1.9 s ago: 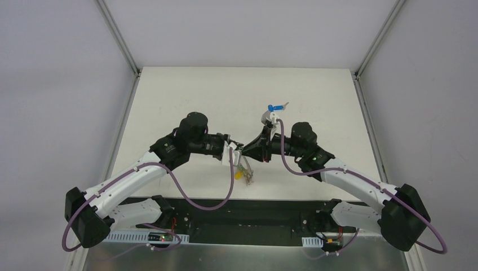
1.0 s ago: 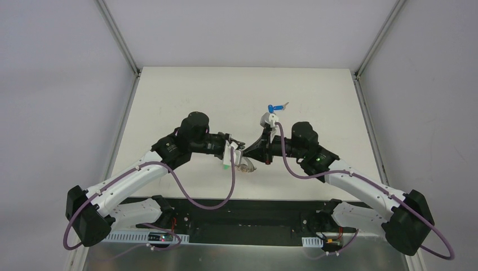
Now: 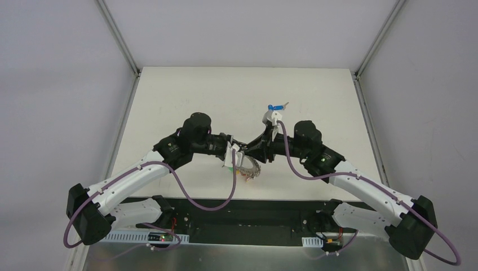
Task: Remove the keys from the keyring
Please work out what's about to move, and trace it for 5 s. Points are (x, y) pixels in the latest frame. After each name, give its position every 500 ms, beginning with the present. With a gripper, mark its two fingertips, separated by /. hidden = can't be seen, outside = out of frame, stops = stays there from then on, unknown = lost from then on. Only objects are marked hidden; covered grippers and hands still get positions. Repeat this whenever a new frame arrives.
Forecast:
large metal keyring with keys: (245, 162) (242, 156) (238, 153) (230, 153) (234, 163) (230, 168) (240, 167) (246, 160) (247, 157) stops
key with green tag: (231, 168) (240, 169) (241, 170) hidden (233, 177) (224, 178) (232, 177) (245, 174) hidden (237, 170) hidden
robot's left gripper: (247, 145)/(247, 146) (242, 141)/(242, 142) (234, 139)/(234, 140) (234, 150)/(234, 150) (231, 154)/(231, 154) (228, 153)/(228, 154) (238, 146)/(237, 147) (246, 138)/(246, 139) stops
robot's right gripper: (244, 152)/(246, 146) (254, 149)/(258, 142) (255, 153)/(259, 146) (249, 156)/(251, 149) (246, 142)/(250, 136) (241, 139)/(244, 134) (245, 151)/(247, 146) (243, 150)/(244, 143) (243, 146)/(245, 139) (242, 147)/(242, 147) (244, 147)/(244, 147)

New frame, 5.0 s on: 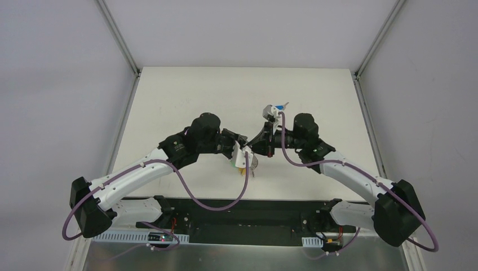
large metal keyring with keys: (247, 155) (247, 152) (248, 154) (246, 156) (247, 155) (250, 153) (253, 152) (252, 153) (253, 147) (254, 148) (255, 153)
robot's right gripper: (244, 148)/(244, 147) (247, 146)/(247, 146) (246, 143)/(246, 143) (246, 142)/(246, 142) (246, 138)/(246, 138) (249, 136)/(249, 136) (252, 134)/(252, 134) (253, 135)/(253, 135) (256, 131)/(256, 131) (259, 131)/(259, 131) (261, 133)/(261, 133)

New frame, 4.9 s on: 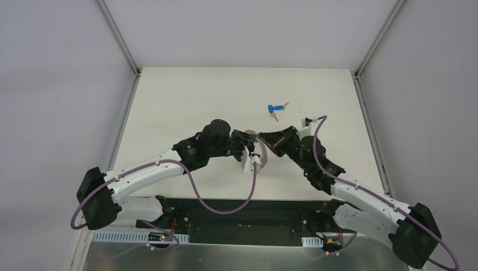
large metal keyring with keys: (255, 148) (255, 173) (251, 171) (248, 166) (244, 160) (243, 158) (243, 157) (246, 153) (249, 153) (239, 153) (244, 157)
key with green tag: hidden (260, 167) (259, 172) (256, 171) (252, 167) (250, 166) (249, 165) (251, 163) (251, 161) (242, 164) hidden
robot's left gripper: (257, 139)/(257, 140) (255, 156)/(254, 156) (254, 157)/(253, 158) (251, 154)/(251, 154) (245, 143)/(245, 144) (243, 140)/(242, 141) stops
robot's right gripper: (260, 132)/(260, 133) (274, 121)/(277, 126) (266, 145)/(272, 141) (254, 162)/(258, 154) (245, 155)/(249, 146) (241, 147)/(244, 137) (241, 144)/(241, 144) (248, 138)/(248, 138) (252, 136)/(252, 136) (254, 137)/(256, 133) (244, 146)/(245, 140)

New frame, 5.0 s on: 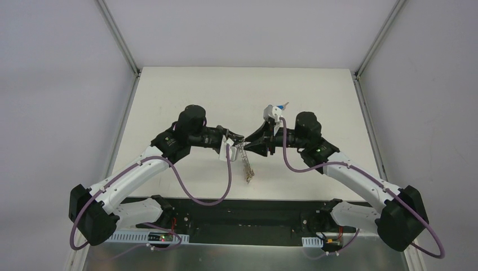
large metal keyring with keys: (244, 157) (243, 157) (243, 157) (247, 152) (240, 157) (242, 155) (243, 159) (243, 157) (245, 150) (251, 146) (272, 135)
robot's left gripper: (245, 138)/(244, 138) (244, 139)/(244, 140) (244, 139)/(244, 140) (245, 137)/(245, 138) (244, 139)/(244, 139) (244, 139)/(244, 140) (243, 139)/(243, 140) (244, 139)/(243, 140) (244, 138)/(244, 138) (244, 138)/(244, 138) (247, 126)/(247, 127)
robot's right gripper: (244, 147)/(245, 140) (243, 147)/(243, 142) (242, 145)/(242, 145) (247, 136)/(247, 136) (249, 138)/(252, 133) (244, 146)/(246, 140) (241, 145)/(241, 145) (244, 144)/(244, 144) (248, 134)/(248, 134) (253, 128)/(253, 128) (274, 120)/(274, 120)

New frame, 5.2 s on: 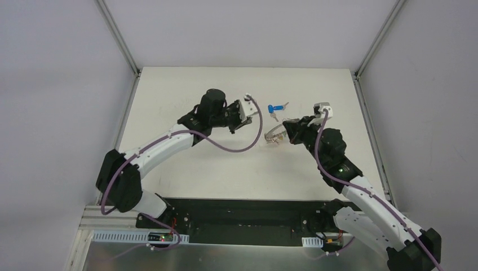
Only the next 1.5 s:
large metal keyring with keys: (280, 131) (295, 135) (288, 132) (258, 120)
robot's left gripper: (252, 119)/(252, 119) (266, 92)/(279, 103) (235, 96)/(253, 103) (172, 97)/(198, 97)
robot's right gripper: (285, 121)/(285, 121) (308, 119)/(308, 119) (300, 125)/(300, 125) (231, 84)/(246, 80)

